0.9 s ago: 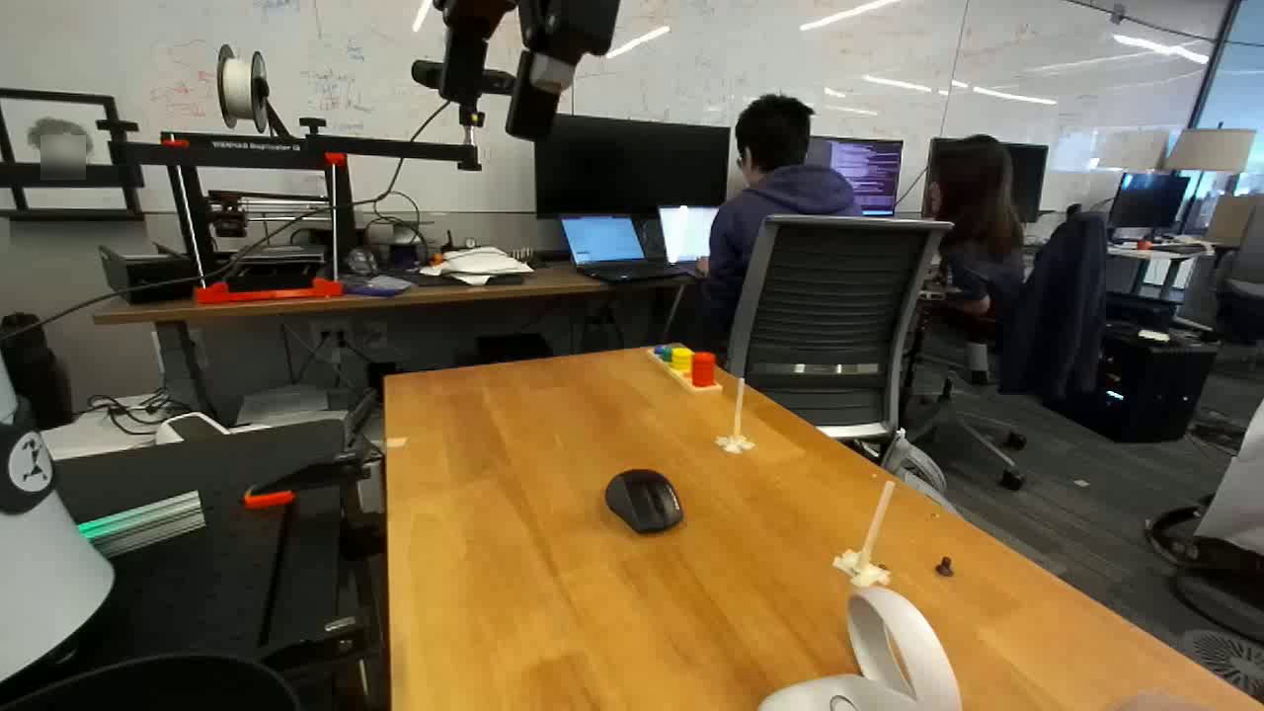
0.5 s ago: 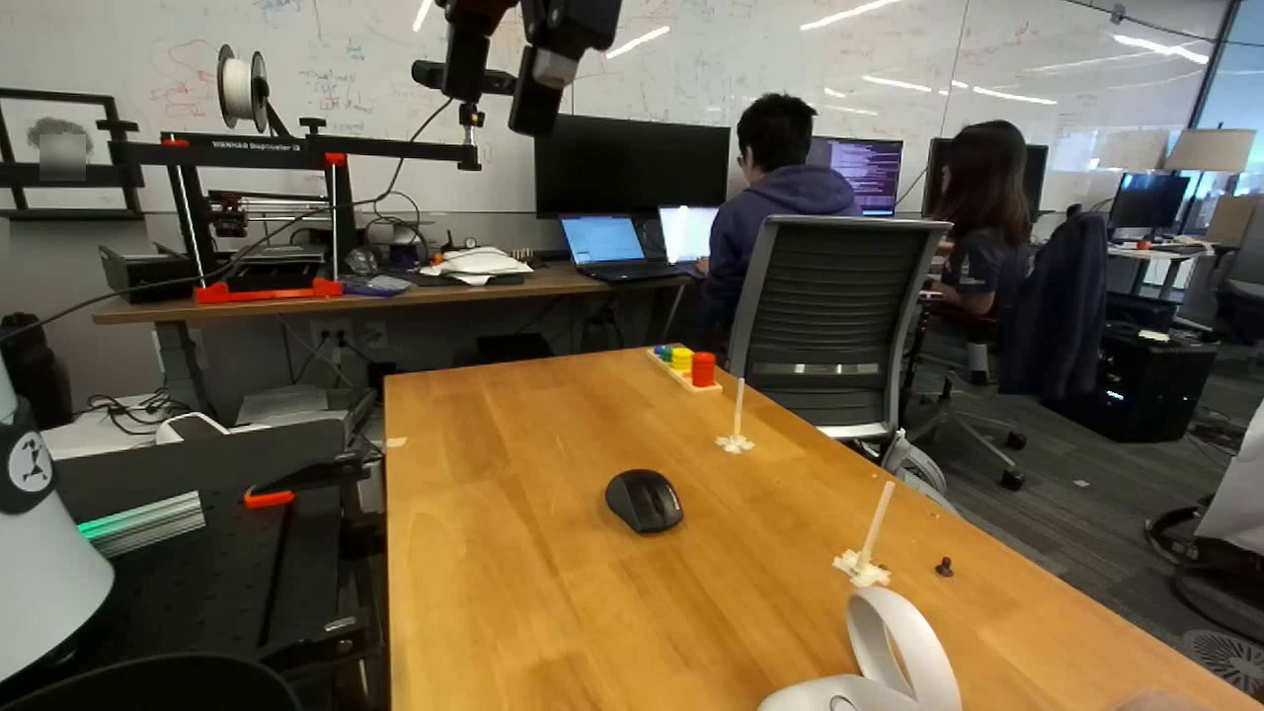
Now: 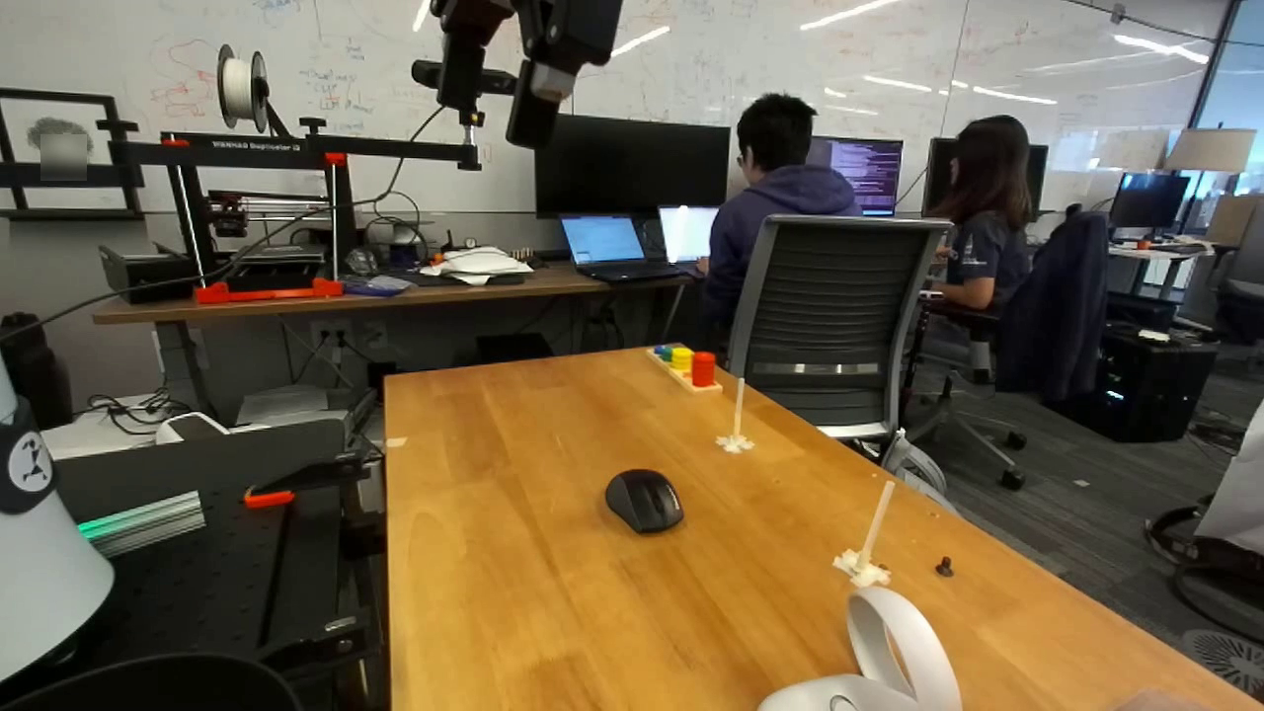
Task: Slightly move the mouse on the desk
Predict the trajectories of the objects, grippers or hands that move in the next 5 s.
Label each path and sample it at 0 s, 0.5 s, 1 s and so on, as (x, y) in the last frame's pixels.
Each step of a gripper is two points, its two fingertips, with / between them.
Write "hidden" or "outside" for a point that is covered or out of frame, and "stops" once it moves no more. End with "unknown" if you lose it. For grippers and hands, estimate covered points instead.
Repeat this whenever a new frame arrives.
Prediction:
gripper: (526, 145)/(457, 112) (559, 180)/(479, 143) (558, 181)/(478, 143) (712, 216)/(612, 196) (767, 316)/(679, 287) (747, 391)/(673, 357) (692, 422)/(664, 406) (666, 462)/(657, 456) (668, 498)/(659, 492) (679, 502)/(669, 496) (685, 504)/(676, 499)

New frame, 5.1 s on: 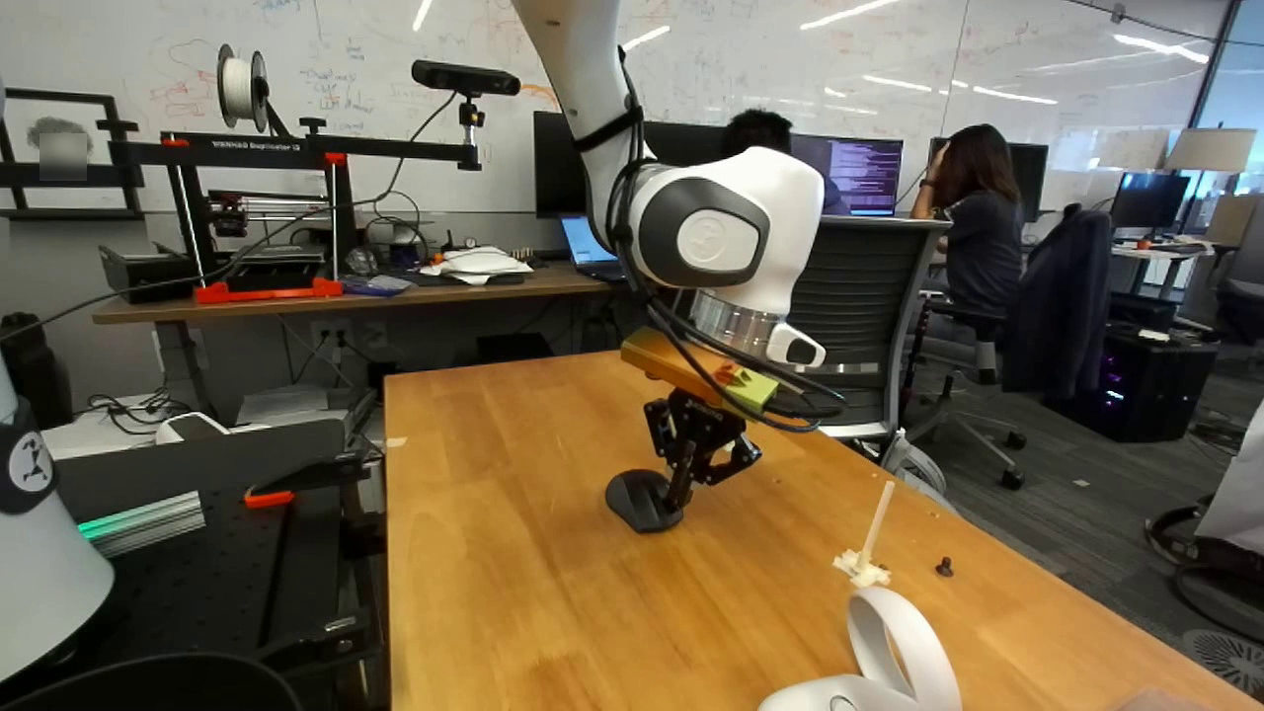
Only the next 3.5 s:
gripper: (682, 506)/(674, 501) (678, 502)/(669, 497) (694, 483)/(684, 478) (709, 434)/(699, 429) (732, 365)/(720, 360) (748, 300)/(734, 295) (753, 258)/(700, 241) (768, 237)/(670, 206)

